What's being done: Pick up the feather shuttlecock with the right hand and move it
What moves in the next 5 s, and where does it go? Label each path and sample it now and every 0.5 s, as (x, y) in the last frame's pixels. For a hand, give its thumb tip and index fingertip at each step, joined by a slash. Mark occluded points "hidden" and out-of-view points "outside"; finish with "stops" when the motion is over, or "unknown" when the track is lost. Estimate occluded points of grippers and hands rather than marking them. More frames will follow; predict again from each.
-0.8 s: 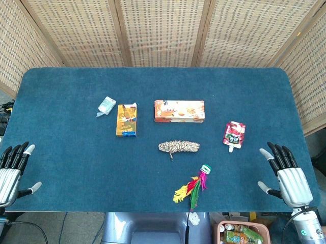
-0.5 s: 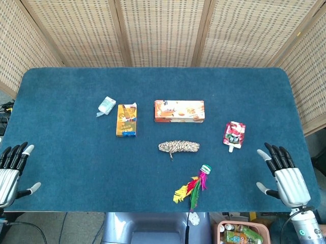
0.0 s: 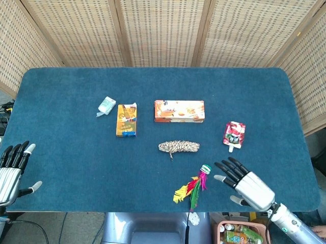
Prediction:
colorful feather shuttlecock: (194, 186) (194, 186) (194, 186) (194, 186) (193, 186) (195, 186) (196, 186) (191, 184) (182, 178) (182, 172) (183, 172)
right robot hand: (231, 197)/(214, 176) (198, 199)/(186, 190) (191, 197)/(182, 193) (191, 193)/(185, 192) (190, 192)/(185, 191) (191, 191)/(186, 190) (191, 190)/(187, 189) (186, 185)/(182, 183) (180, 174)/(178, 173) (192, 167)/(190, 161) (217, 169)/(214, 151)

